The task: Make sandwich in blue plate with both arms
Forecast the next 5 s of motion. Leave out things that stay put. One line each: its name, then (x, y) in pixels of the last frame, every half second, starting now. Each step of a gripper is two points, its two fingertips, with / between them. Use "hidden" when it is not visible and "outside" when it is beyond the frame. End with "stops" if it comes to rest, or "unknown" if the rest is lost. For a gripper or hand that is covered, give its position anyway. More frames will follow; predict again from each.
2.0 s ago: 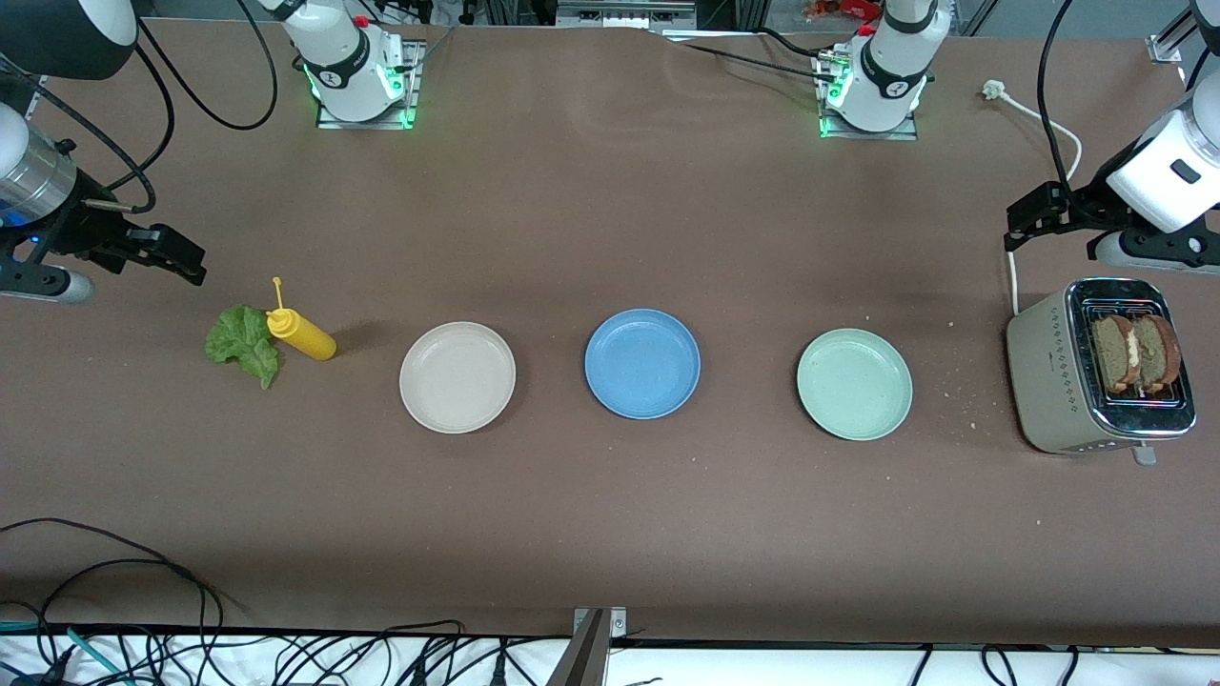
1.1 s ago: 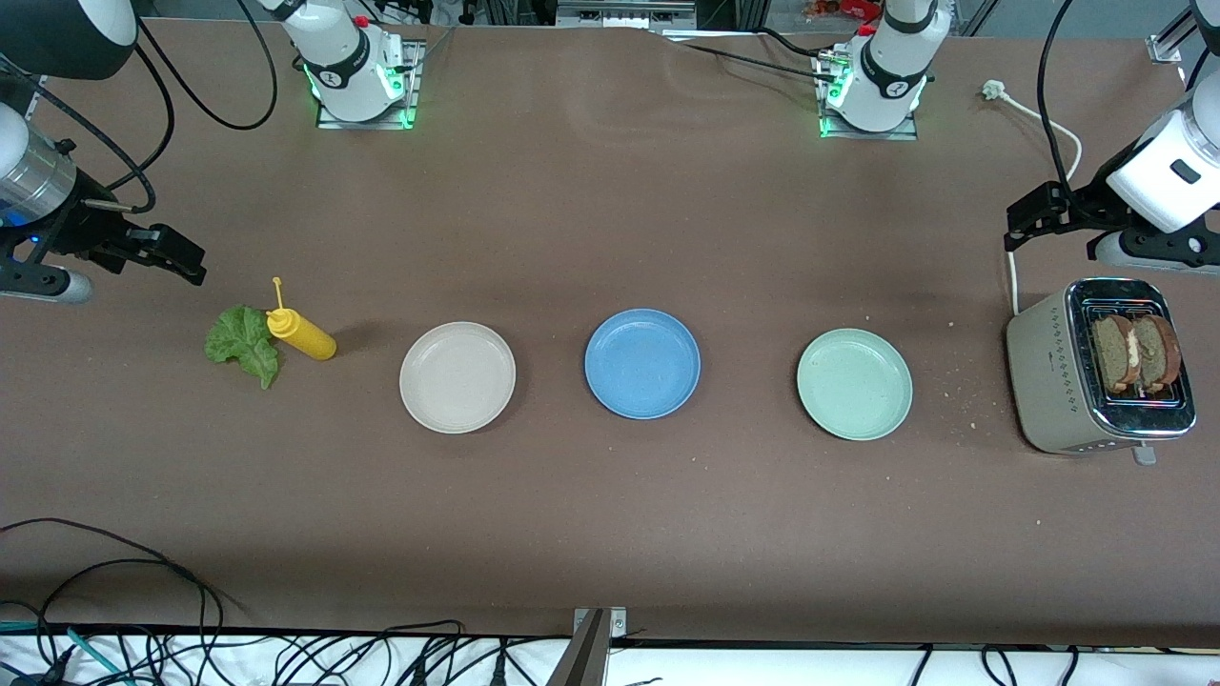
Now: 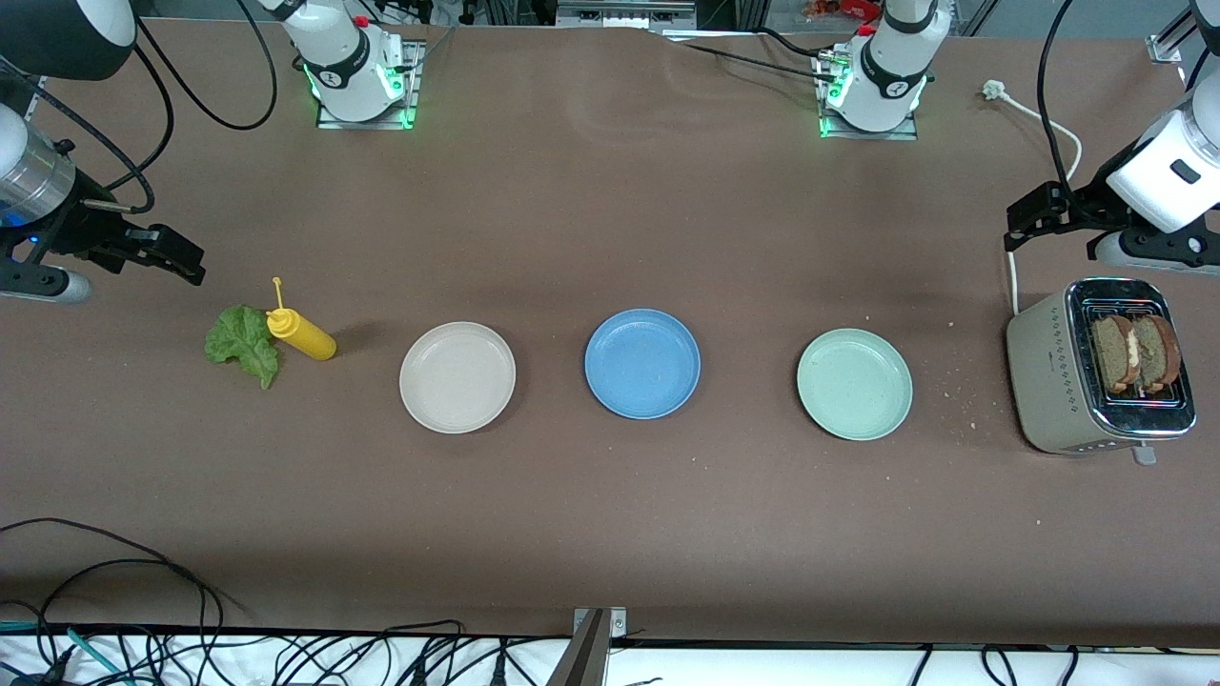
bread slice: (1113, 354) (1113, 354) (1113, 354) (1113, 354) (1113, 354) (1113, 354) (1114, 354) (1124, 340) (971, 331) (802, 323) (671, 325)
robot's left gripper: (1009, 243)/(1086, 252) (1007, 245)/(1083, 253) (1030, 282)/(1104, 285) (1103, 339)/(1174, 343) (1101, 347)/(1171, 353) (1083, 342)/(1130, 347) (1108, 340)/(1118, 341) (1142, 317)/(1150, 318) (1010, 294)/(1017, 297) (820, 276)/(826, 280) (664, 318)/(668, 320)
robot's right gripper: (122, 267)/(196, 278) (121, 267)/(195, 278) (120, 268)/(194, 279) (121, 268)/(194, 279) (121, 268)/(195, 279) (122, 269)/(196, 280) (126, 271)/(198, 282) (118, 276)/(190, 287) (96, 289)/(167, 297) (105, 316)/(173, 322) (147, 344)/(207, 349)

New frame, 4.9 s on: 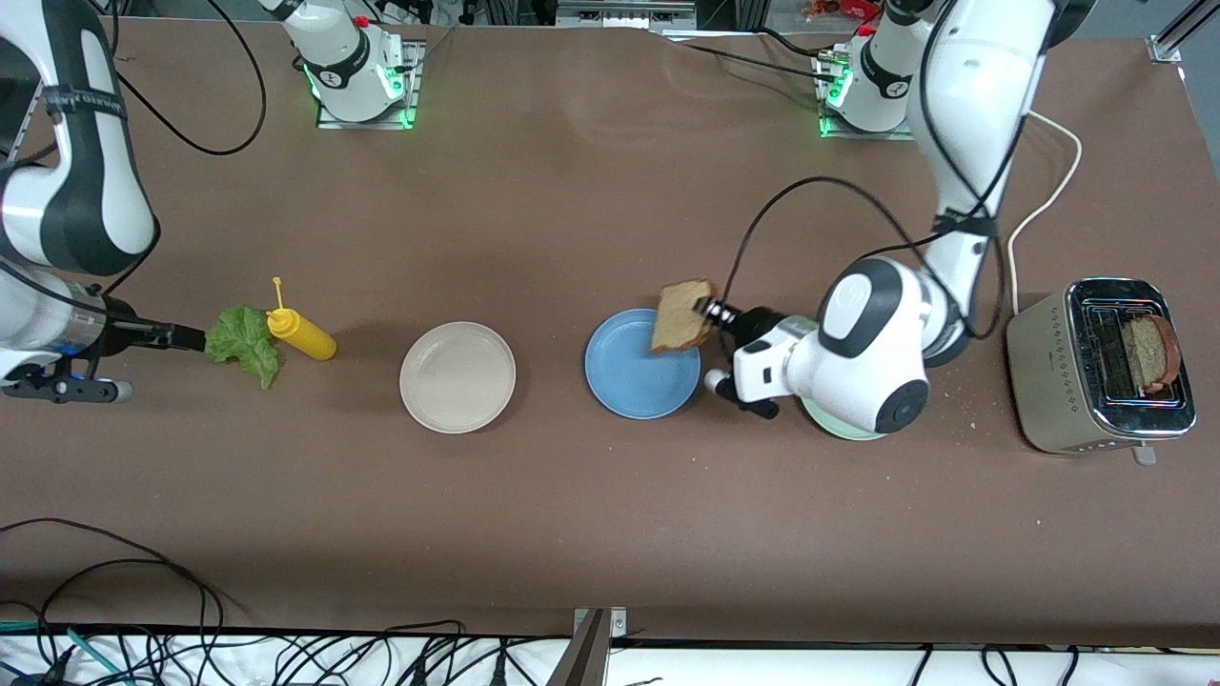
bread slice: (682, 316) (643, 347) (635, 359) (641, 362) stops
green lettuce leaf: (244, 343) (244, 343) (244, 343) (244, 343) (244, 343) (243, 342) (239, 345) (220, 351) (273, 348) (358, 341) (443, 334)
robot's left gripper: (697, 302)/(701, 304) (639, 338)/(644, 340) (655, 350)/(675, 361) (701, 354)/(737, 379) (806, 354)/(853, 386) (903, 302)/(971, 331) (997, 271)/(1074, 291) (1010, 253)/(1087, 270) (991, 240)/(1069, 258) stops
robot's right gripper: (136, 339)/(198, 344) (173, 351)/(228, 356) (188, 346)/(240, 351) (190, 341)/(241, 346) (202, 343)/(249, 347) (223, 344)/(237, 345) (232, 344)/(234, 344) (202, 350)/(205, 350) (166, 328)/(169, 328) (238, 317)/(241, 317) (416, 320)/(418, 320)

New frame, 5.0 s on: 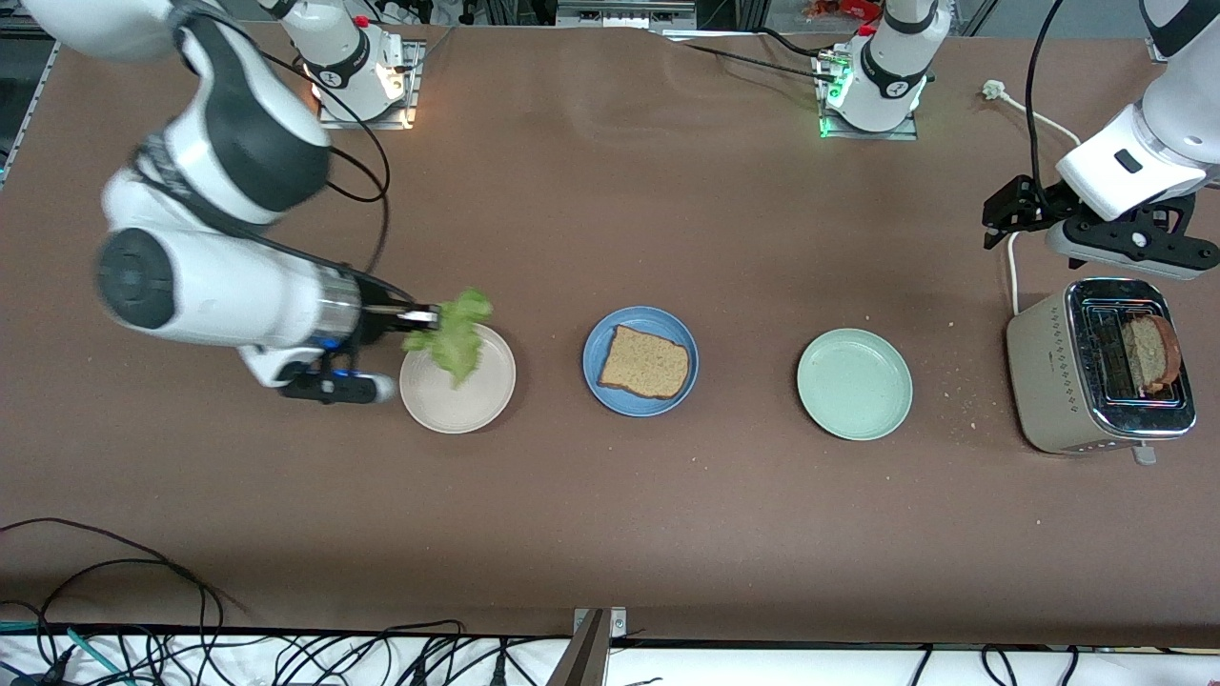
green lettuce leaf: (450, 333) (538, 348) (625, 362) (642, 366) (637, 366) stops
robot's left gripper: (989, 242)/(1068, 260) (989, 243)/(1067, 261) (989, 243)/(1067, 261) (990, 245)/(1068, 264) (988, 250)/(1066, 269) (994, 268)/(1069, 284) (994, 277)/(1069, 293) (978, 275)/(1052, 293) (979, 236)/(1055, 257) (962, 214)/(1036, 237) (961, 205)/(1034, 227)
robot's right gripper: (432, 323)/(435, 323) (585, 344)/(587, 345) (628, 356)/(630, 356) (626, 352)/(629, 353) (604, 346)/(634, 363) (533, 324)/(581, 344) (365, 302)/(427, 306) (188, 298)/(241, 275) (186, 330)/(197, 279) (217, 351)/(216, 294) (245, 354)/(244, 300)

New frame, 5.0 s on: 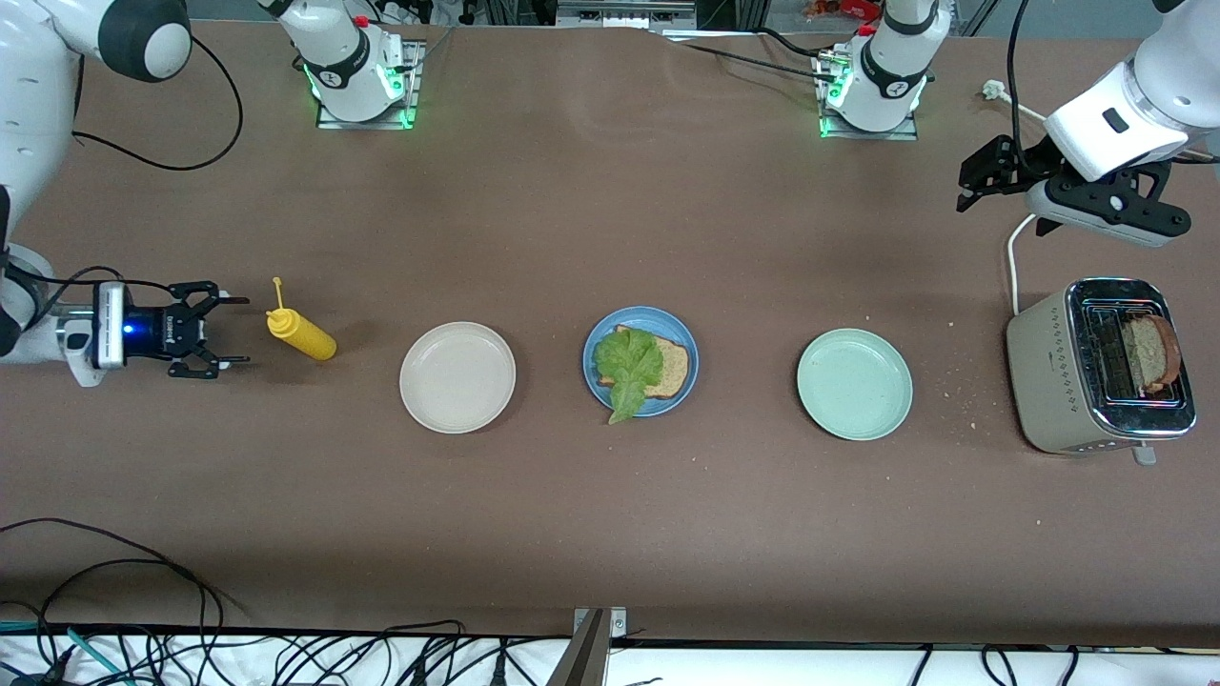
yellow mustard bottle: (301, 333) (301, 333) (301, 333) (301, 338) (275, 382) (331, 431) (419, 441) (465, 411) (504, 373) (541, 337) (541, 330)
robot's left gripper: (962, 205)/(1034, 227) (966, 214)/(1040, 237) (966, 215)/(1041, 238) (965, 210)/(1039, 233) (965, 209)/(1039, 233) (967, 210)/(1040, 233) (969, 210)/(1042, 233) (970, 210)/(1043, 233) (972, 211)/(1045, 233) (975, 212)/(1049, 234) (999, 220)/(1073, 238)
robot's right gripper: (248, 355)/(247, 301) (274, 351)/(272, 300) (306, 358)/(303, 308) (321, 351)/(319, 325) (296, 391)/(295, 375) (344, 427)/(345, 422) (416, 443)/(419, 438) (472, 415)/(476, 410) (534, 368)/(536, 364) (533, 351)/(534, 347) (534, 345)/(535, 341)

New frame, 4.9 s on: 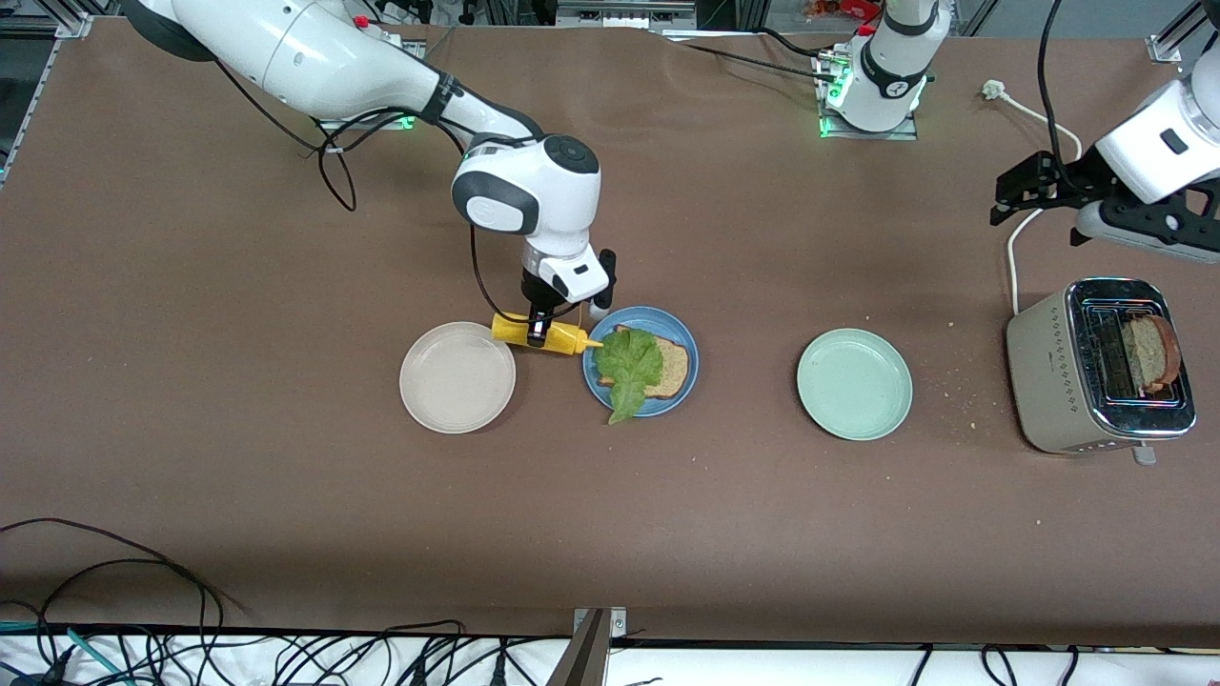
bread slice: (1149, 354) (1149, 354) (1149, 354) (1149, 354) (1149, 353) (1139, 339) (1125, 325) (900, 303) (697, 305) (635, 328) (638, 345)
yellow mustard bottle: (543, 333) (521, 300) (464, 297) (375, 302) (290, 306) (297, 315) (303, 324) (311, 332) stops
robot's left gripper: (995, 218)/(1069, 237) (1062, 256)/(1141, 265) (1131, 321)/(1208, 331) (1139, 341)/(1207, 352) (1137, 344)/(1174, 351) (1157, 340)/(1166, 342) (1144, 309)/(1151, 311) (921, 286)/(925, 290) (689, 289)/(692, 292) (645, 326)/(647, 328) (665, 343)/(668, 349)
robot's right gripper: (535, 346)/(535, 343) (518, 311)/(520, 307) (448, 298)/(451, 293) (332, 308)/(335, 302) (302, 317)/(303, 311) (311, 324)/(312, 319) (321, 330)/(322, 325) (329, 338)/(329, 333) (337, 338)/(337, 334) (334, 349)/(336, 323) (284, 358)/(290, 309)

